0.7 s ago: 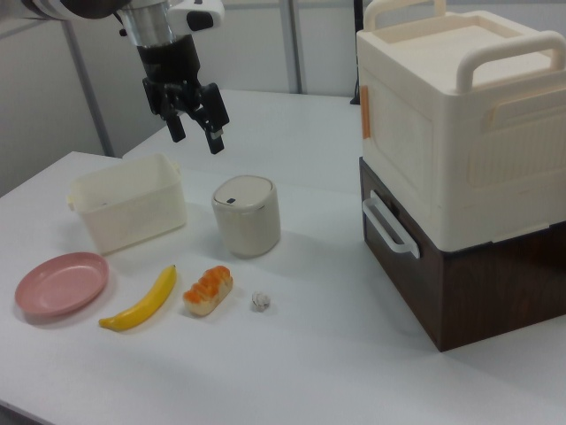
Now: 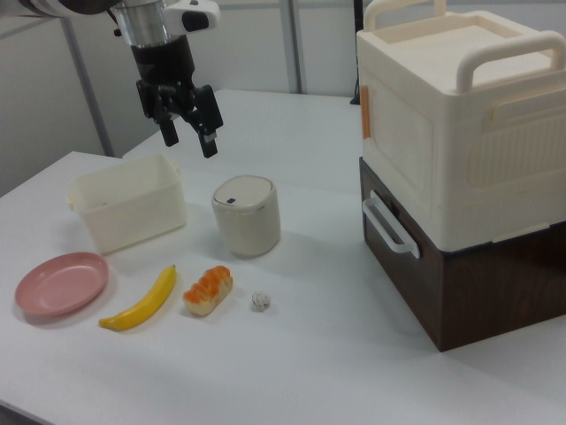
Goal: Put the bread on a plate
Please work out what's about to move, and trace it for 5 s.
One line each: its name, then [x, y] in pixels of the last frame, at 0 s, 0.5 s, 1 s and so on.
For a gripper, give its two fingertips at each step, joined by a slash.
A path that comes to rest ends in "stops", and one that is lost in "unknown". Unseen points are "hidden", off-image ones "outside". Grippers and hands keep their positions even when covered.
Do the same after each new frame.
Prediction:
orange-topped bread roll: [208, 290] [208, 290] [208, 290] [208, 290] [208, 290] [208, 290] [208, 290] [207, 290] [175, 277] [100, 247] [76, 266]
gripper: [210, 155]/[175, 145] [211, 156]/[176, 147] [209, 168]/[173, 159] [202, 198]/[166, 195] [207, 228]/[172, 227] [211, 265]/[176, 265] [219, 293]/[185, 294] [217, 307]/[200, 307] [185, 283]/[180, 284] [99, 257]/[95, 258] [69, 278]/[66, 279]

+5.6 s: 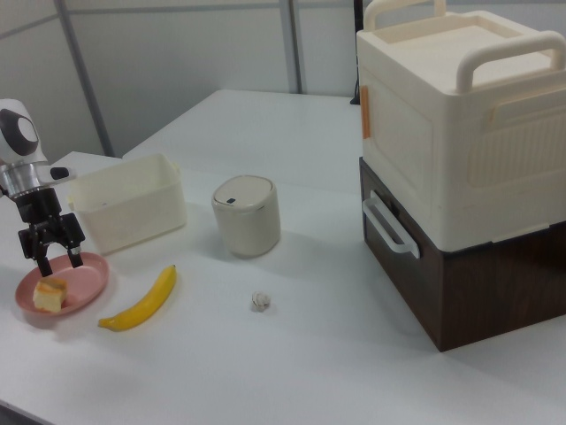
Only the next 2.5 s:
gripper: [79, 267]/[51, 275] [87, 260]/[60, 267] [156, 191]/[126, 185] [177, 165]/[145, 146] [193, 154]/[160, 137] [195, 154]/[161, 137]

